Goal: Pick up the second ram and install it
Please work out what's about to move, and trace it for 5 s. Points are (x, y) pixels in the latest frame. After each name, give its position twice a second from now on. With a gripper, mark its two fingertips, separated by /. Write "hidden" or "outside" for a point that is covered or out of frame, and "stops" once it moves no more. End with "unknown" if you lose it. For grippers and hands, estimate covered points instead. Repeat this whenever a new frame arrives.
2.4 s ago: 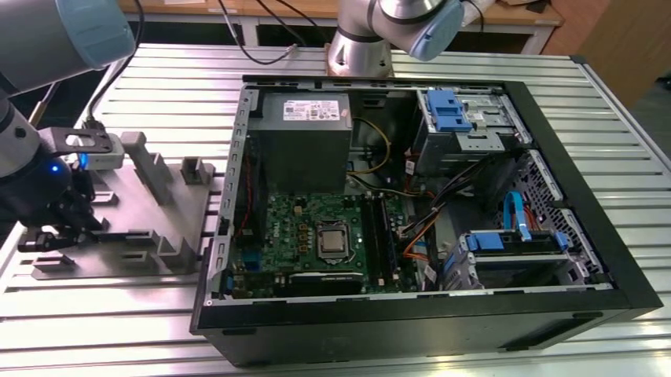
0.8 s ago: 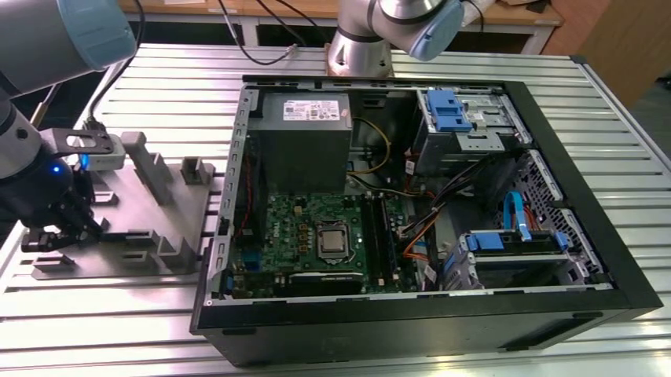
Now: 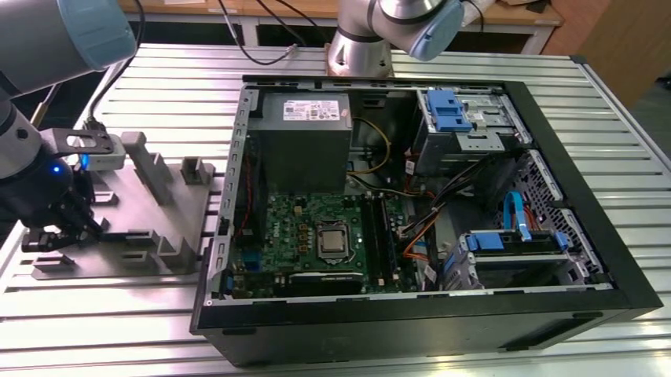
RAM stick: (102, 238) (102, 238) (102, 238) (100, 237) (99, 236) (97, 235) (96, 234) (94, 232) (90, 228) stops
gripper: (102, 240)/(100, 245) (102, 240)/(100, 245) (101, 242)/(100, 243) (101, 242)/(101, 243) (101, 241)/(100, 243) (100, 241)/(99, 242) (98, 239)/(98, 240) (96, 237)/(96, 238) (93, 234)/(93, 235) stops

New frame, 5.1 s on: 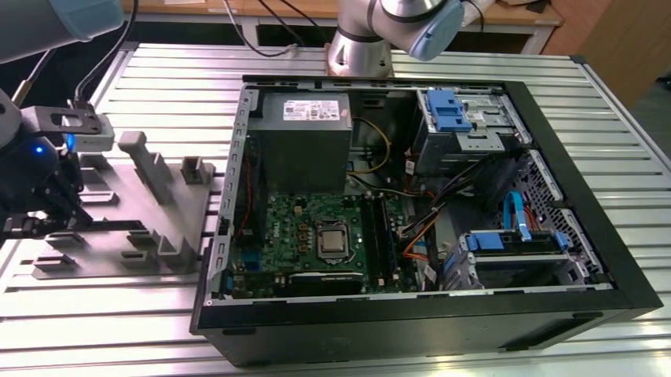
RAM stick: (87, 226) (84, 223) (80, 220) (76, 215) (72, 211) (67, 206) (62, 201) (58, 197) (54, 193) (49, 188) (44, 182)
gripper: (90, 231)/(90, 232) (87, 229)/(87, 230) (84, 225)/(83, 227) (80, 222)/(79, 223) (75, 217)/(75, 219) (70, 212)/(70, 214) (66, 208)/(65, 209) (62, 204)/(61, 206) (57, 200)/(56, 201) (51, 194)/(50, 196) (45, 189)/(44, 190)

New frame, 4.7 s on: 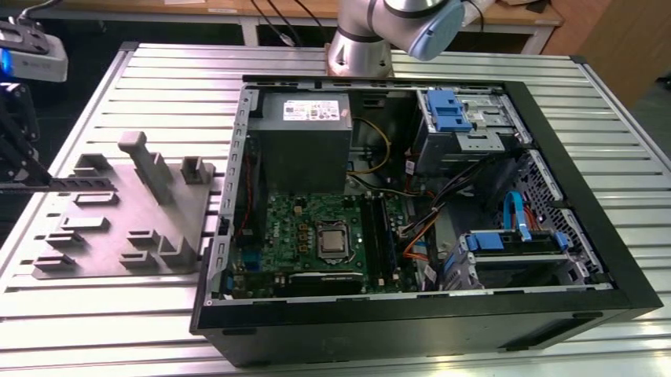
RAM stick: (47, 185) (42, 180) (36, 174) (29, 168) (21, 159) (11, 148) (5, 139) (0, 130) (0, 123) (0, 116) (0, 116)
gripper: (49, 192)/(48, 194) (42, 187)/(42, 188) (36, 181)/(36, 182) (29, 174)/(28, 176) (20, 166)/(19, 168) (11, 157)/(10, 159) (1, 148)/(0, 150) outside outside outside outside

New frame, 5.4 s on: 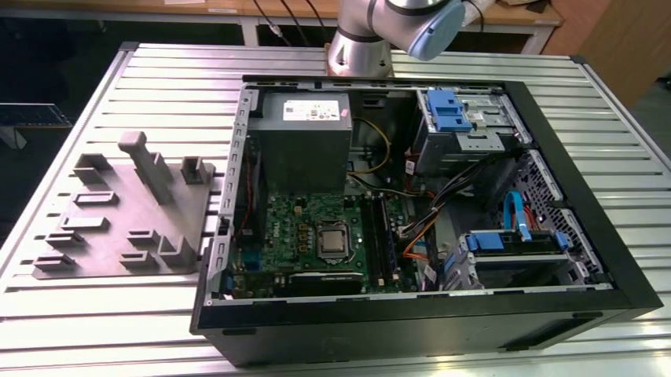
RAM stick: (0, 115) (1, 115) (13, 115) (32, 115) (51, 115) (70, 115) (90, 115) (110, 115) (130, 115) (152, 115) (175, 115)
gripper: outside outside (9, 125)/(8, 126) (29, 125)/(28, 126) (48, 124)/(47, 126) (66, 124)/(65, 126) (85, 124)/(84, 125) (106, 124)/(105, 125) (127, 123)/(127, 125) (148, 123)/(148, 125) (171, 123)/(170, 124)

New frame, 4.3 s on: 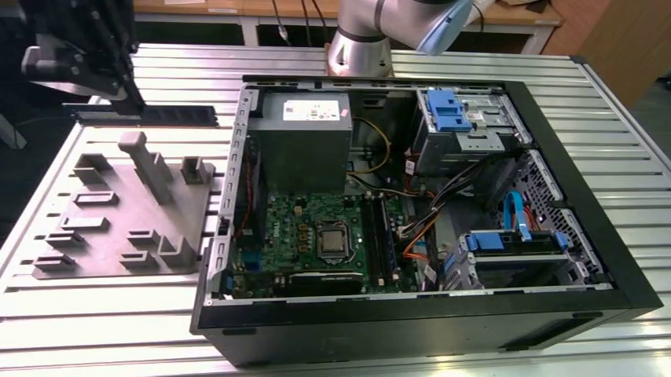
RAM stick: (143, 115) (166, 115) (189, 115) (212, 115) (236, 116) (262, 116) (278, 116) (294, 117) (310, 117) stops
gripper: (140, 123)/(139, 125) (161, 123)/(161, 124) (185, 123)/(184, 124) (208, 123)/(208, 124) (231, 123)/(231, 124) (254, 123)/(254, 124) (272, 123)/(272, 124) (289, 122)/(289, 124) (303, 122)/(303, 124) stops

